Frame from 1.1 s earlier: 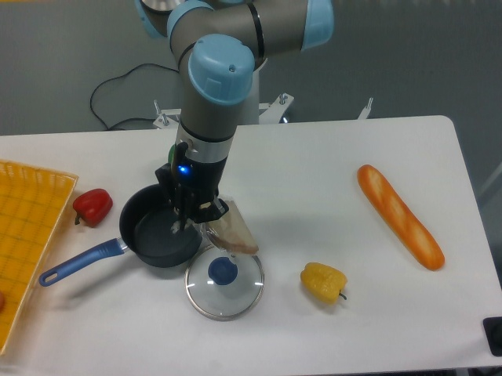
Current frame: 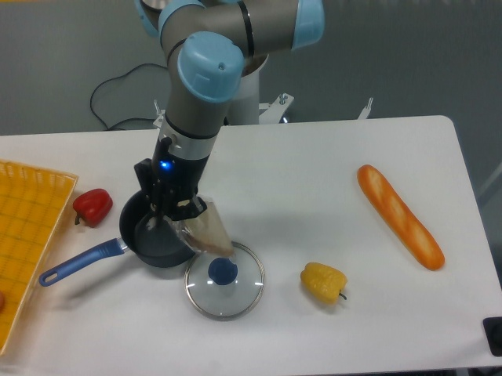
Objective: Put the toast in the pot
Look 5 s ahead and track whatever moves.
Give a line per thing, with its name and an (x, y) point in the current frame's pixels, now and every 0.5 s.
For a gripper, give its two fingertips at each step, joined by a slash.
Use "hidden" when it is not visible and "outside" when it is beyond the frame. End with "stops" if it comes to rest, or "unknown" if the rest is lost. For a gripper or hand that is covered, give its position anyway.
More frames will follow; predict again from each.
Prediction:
toast slice in clear wrap: (206, 230) (176, 228) (154, 219) (143, 209) (140, 206) (139, 207) (143, 209) (143, 212) (140, 219) (136, 227) (136, 228)
gripper: (166, 224)/(161, 220) (134, 223)/(128, 218) (107, 205)/(102, 200) (92, 198)/(87, 193) (90, 197)/(85, 192) (93, 198)/(88, 193) (97, 201)/(92, 196) (99, 202)/(94, 197) (99, 205)/(94, 200) (105, 207)/(100, 200) (107, 206)/(103, 200)

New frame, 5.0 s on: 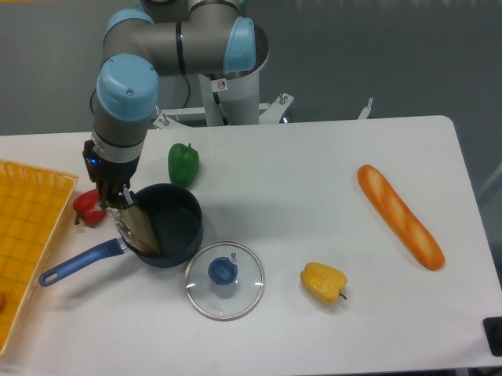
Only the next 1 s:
toast slice in clear wrap: (136, 228) (155, 230) (155, 230)
gripper: (107, 206)/(103, 200) (121, 221)/(96, 184) (126, 223)/(100, 187)

